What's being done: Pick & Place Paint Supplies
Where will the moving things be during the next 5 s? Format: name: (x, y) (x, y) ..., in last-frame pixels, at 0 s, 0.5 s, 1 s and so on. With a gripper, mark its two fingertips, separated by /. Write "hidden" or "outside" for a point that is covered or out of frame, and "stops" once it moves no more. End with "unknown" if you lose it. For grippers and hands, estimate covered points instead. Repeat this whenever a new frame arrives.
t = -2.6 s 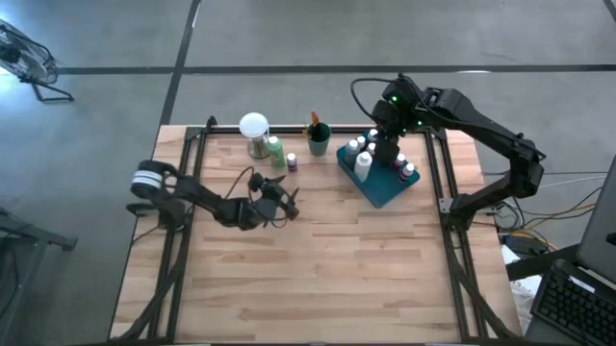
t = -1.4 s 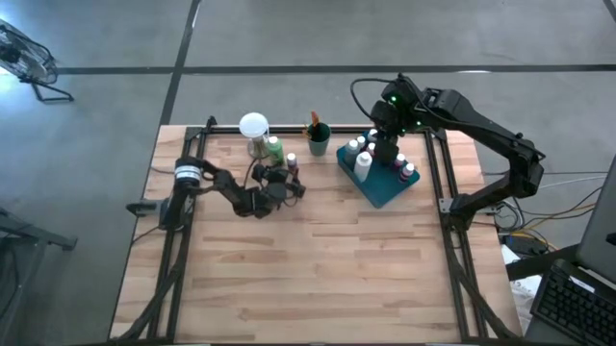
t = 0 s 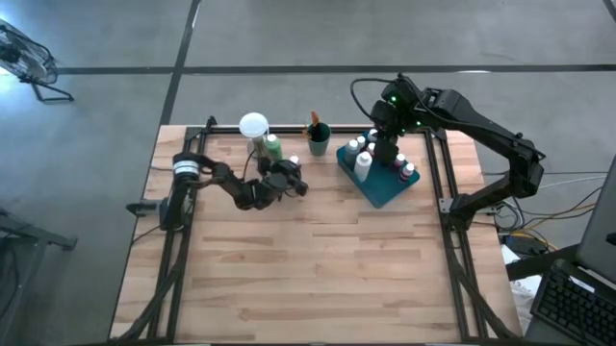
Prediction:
small purple paint bottle with white cap: (294, 164) (305, 177) (317, 189) (324, 190) stops
robot's left gripper: (293, 162)/(299, 165) (315, 187)/(318, 192) (322, 191)/(324, 198) (329, 189)/(330, 196) (334, 185)/(335, 192) (335, 183)/(336, 191) (333, 186)/(333, 193) stops
robot's right gripper: (372, 136)/(375, 129) (363, 154)/(363, 147) (345, 180)/(344, 171) (336, 188)/(334, 176) (335, 188)/(333, 176) (332, 188)/(330, 177) (329, 191)/(328, 183) stops

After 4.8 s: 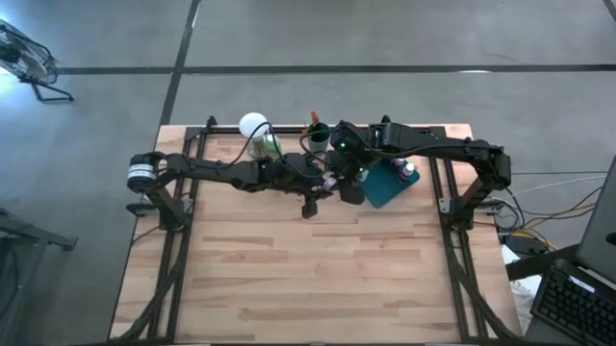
small purple paint bottle with white cap: (326, 186) (326, 186) (326, 186) (326, 186) (326, 186) (330, 188) (357, 181) (380, 170) (382, 166) stops
robot's left gripper: (331, 186)/(332, 193) (331, 187)/(332, 194) (331, 186)/(332, 193) (331, 187)/(332, 194) (331, 186)/(332, 194) (331, 184)/(332, 196) (317, 174)/(322, 192) (319, 172)/(323, 190) (315, 165)/(321, 183) stops
robot's right gripper: (330, 190)/(330, 183) (329, 191)/(328, 181) (328, 189)/(327, 182) (329, 191)/(328, 181) (328, 189)/(328, 182) (331, 190)/(331, 184) (356, 181)/(357, 175) (382, 165)/(384, 160) (381, 167)/(384, 162) (380, 167)/(382, 161) (376, 168)/(378, 163)

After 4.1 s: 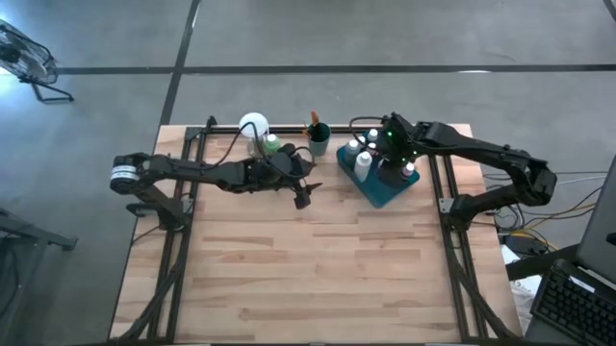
robot's left gripper: (315, 165)/(321, 183) (315, 165)/(321, 183) (314, 166)/(320, 184) (314, 166)/(320, 184) (314, 166)/(320, 184) (314, 166)/(320, 184) (314, 167)/(320, 184) (314, 167)/(320, 184) (290, 151)/(302, 166) (260, 163)/(277, 170) (259, 160)/(274, 165)
robot's right gripper: (381, 167)/(383, 162) (379, 167)/(381, 162) (377, 166)/(379, 161) (376, 167)/(377, 163) (376, 165)/(378, 161) (376, 166)/(378, 160) (376, 167)/(378, 159) (376, 165)/(379, 156) (382, 145)/(385, 137) (382, 127)/(387, 116) (375, 129)/(379, 121)

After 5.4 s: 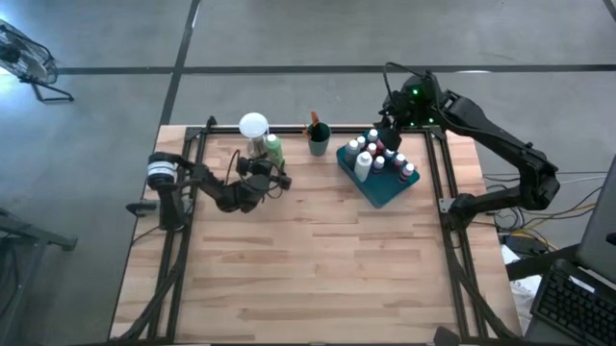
green paint bottle with white cap: (273, 150) (273, 149) (284, 159) (295, 169) (306, 180) (321, 185) (336, 190) stops
robot's left gripper: (267, 153)/(284, 160) (264, 147)/(281, 153) (266, 145)/(283, 151) (276, 148)/(284, 152) (306, 176)/(309, 183) (327, 192)/(328, 202) (338, 186)/(338, 197) stops
robot's right gripper: (373, 125)/(378, 115) (373, 124)/(377, 115) (373, 125)/(378, 115) (373, 126)/(377, 118) (361, 159)/(361, 154) (358, 183)/(357, 175) (355, 188)/(354, 174) (347, 188)/(345, 174) (342, 190)/(341, 180) stops

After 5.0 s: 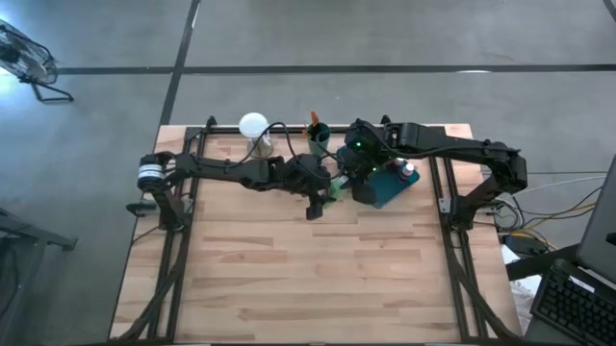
green paint bottle with white cap: (335, 191) (336, 191) (341, 190) (364, 181) (382, 178) (382, 178) (379, 179) stops
robot's left gripper: (334, 187)/(335, 200) (334, 186)/(335, 199) (333, 178)/(336, 200) (320, 170)/(325, 193) (318, 168)/(325, 189) (318, 167)/(325, 188) (308, 162)/(316, 183) (293, 158)/(302, 179) stops
robot's right gripper: (341, 187)/(340, 180) (343, 187)/(343, 180) (350, 187)/(350, 180) (374, 178)/(375, 171) (391, 177)/(393, 170) (390, 176)/(392, 170) (385, 177)/(387, 172) (381, 176)/(383, 170) stops

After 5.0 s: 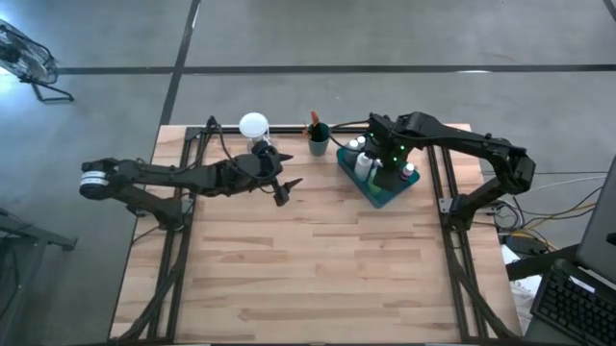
robot's right gripper: (379, 177)/(382, 170) (380, 177)/(383, 170) (379, 170)/(382, 159) (393, 156)/(396, 147) (403, 147)/(404, 143) (386, 153)/(386, 153) (381, 162)/(381, 159) (401, 188)/(401, 184) (390, 195)/(389, 189) stops

